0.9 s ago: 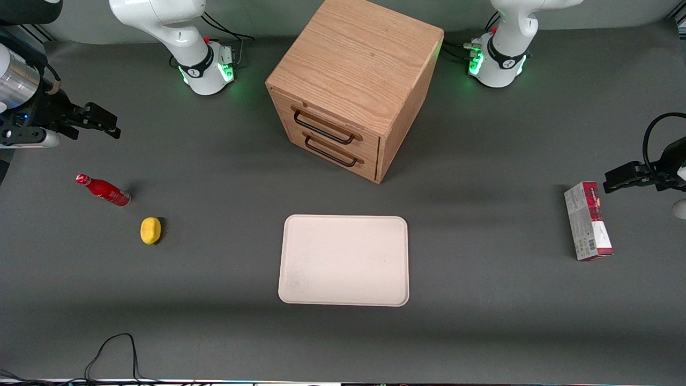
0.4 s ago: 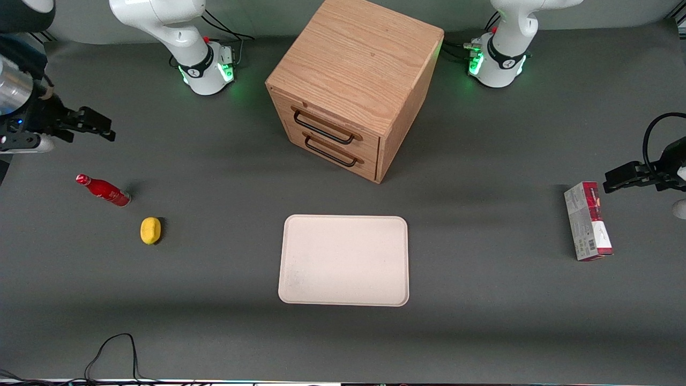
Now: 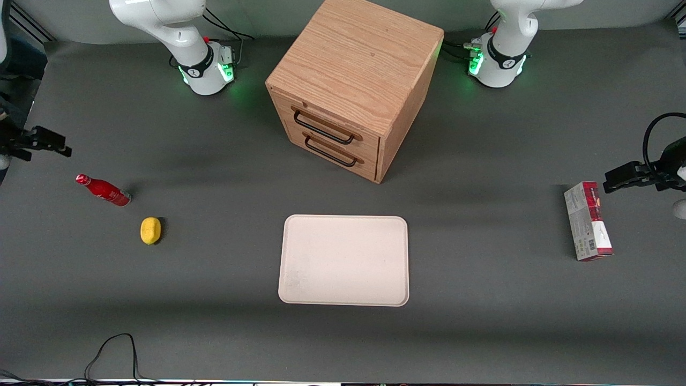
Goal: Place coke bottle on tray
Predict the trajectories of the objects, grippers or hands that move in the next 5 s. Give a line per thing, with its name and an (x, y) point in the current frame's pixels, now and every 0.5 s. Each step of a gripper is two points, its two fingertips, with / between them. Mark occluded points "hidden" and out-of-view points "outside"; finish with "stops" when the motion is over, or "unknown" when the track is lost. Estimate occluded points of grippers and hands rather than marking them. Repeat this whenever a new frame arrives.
red coke bottle: (104, 191) (104, 191) (104, 191) (104, 191) (105, 191) (94, 200) (110, 189) (178, 217) (252, 250) (290, 272) (293, 266)
gripper: (34, 156)/(71, 153) (46, 174)/(79, 171) (67, 184)/(97, 180) (80, 187)/(104, 184) (87, 187)/(99, 185) (71, 196)/(84, 193) (78, 185)/(94, 182) (173, 194)/(190, 189) (251, 240)/(266, 234) (275, 268)/(288, 262) (282, 272)/(295, 266)

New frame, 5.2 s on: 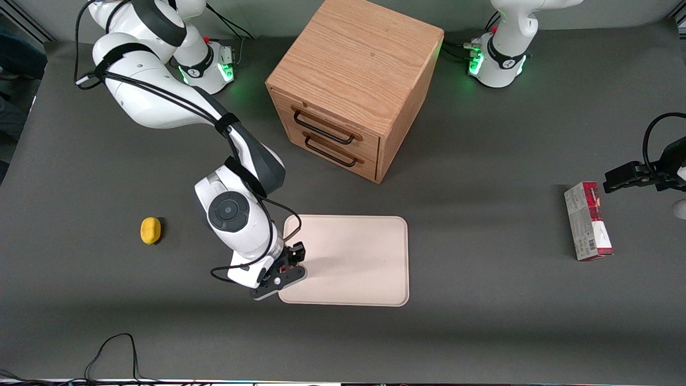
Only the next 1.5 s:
gripper: (279, 274)/(295, 266) (267, 280)/(299, 267) (189, 236)/(227, 231) (105, 156)/(144, 157)

